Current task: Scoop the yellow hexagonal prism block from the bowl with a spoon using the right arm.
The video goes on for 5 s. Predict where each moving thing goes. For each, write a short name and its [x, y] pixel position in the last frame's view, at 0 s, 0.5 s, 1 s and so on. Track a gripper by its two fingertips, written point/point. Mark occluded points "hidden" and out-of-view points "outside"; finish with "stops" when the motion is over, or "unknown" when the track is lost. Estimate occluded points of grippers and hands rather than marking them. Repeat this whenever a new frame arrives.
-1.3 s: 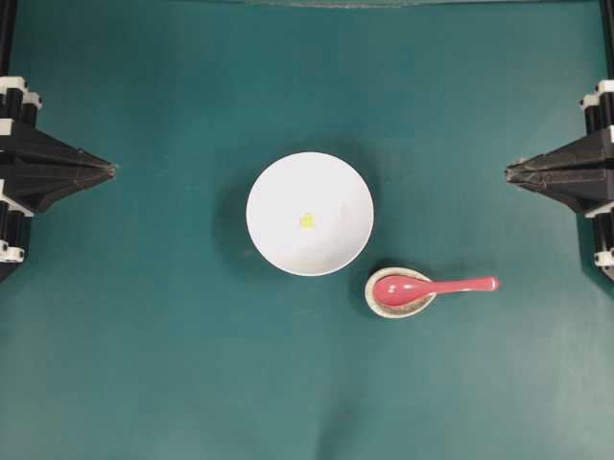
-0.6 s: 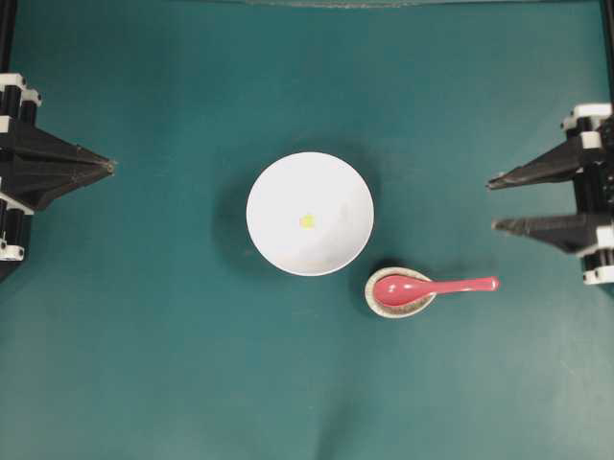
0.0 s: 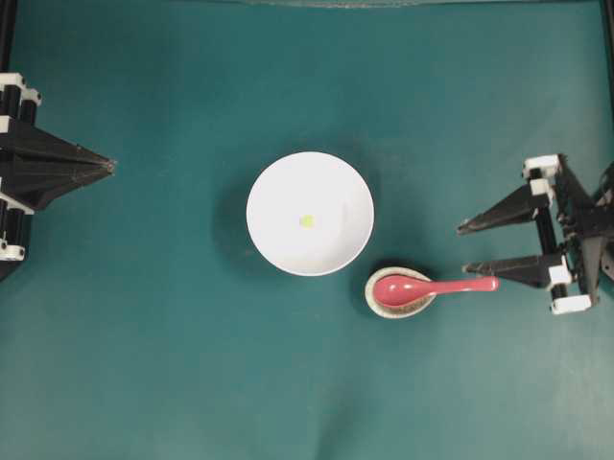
red spoon: [430, 288] [430, 288] [430, 288] [430, 288] [430, 288] [430, 288] [419, 268] [408, 248] [393, 232] [375, 218] [360, 209]
robot's right gripper: [476, 283]/[464, 219] [478, 298]/[466, 239] [464, 310]/[454, 253] [451, 313]/[444, 259] [451, 315]/[443, 261] [450, 308]/[444, 269] [449, 304]/[444, 269] [435, 276]/[433, 241] [407, 233]/[408, 198] [385, 219]/[386, 185] [367, 218]/[367, 184]

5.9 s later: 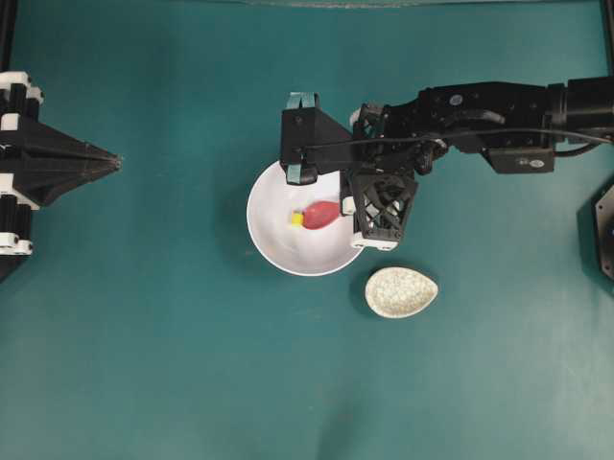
red spoon: [343, 208] [328, 217] [312, 209] [307, 206] [309, 198] [310, 193] [310, 193] [310, 195] [307, 196] [309, 191] [321, 182]
yellow hexagonal block: [297, 218] [283, 217] [269, 209] [263, 206] [258, 197] [254, 190] [254, 190] [258, 193] [263, 197] [263, 192] [271, 182]
robot's right gripper: [346, 220]/[347, 187] [327, 229]/[327, 196] [307, 220]/[308, 186] [306, 219]/[307, 185] [312, 213]/[314, 178] [317, 207]/[319, 172] [318, 208]/[320, 173] [318, 211]/[320, 176] [312, 211]/[314, 177] [316, 216]/[318, 181] [336, 201]/[338, 161]

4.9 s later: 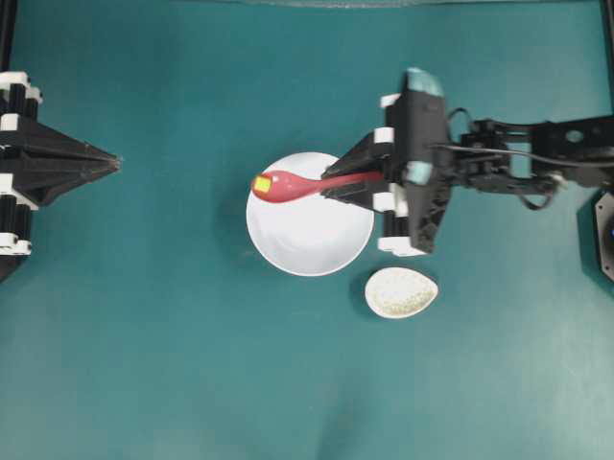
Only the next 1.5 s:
red spoon: [314, 184] [353, 173] stops
yellow hexagonal block: [262, 184] [308, 172] stops
robot's right gripper: [328, 204]/[329, 165] [374, 196]/[375, 154] stops

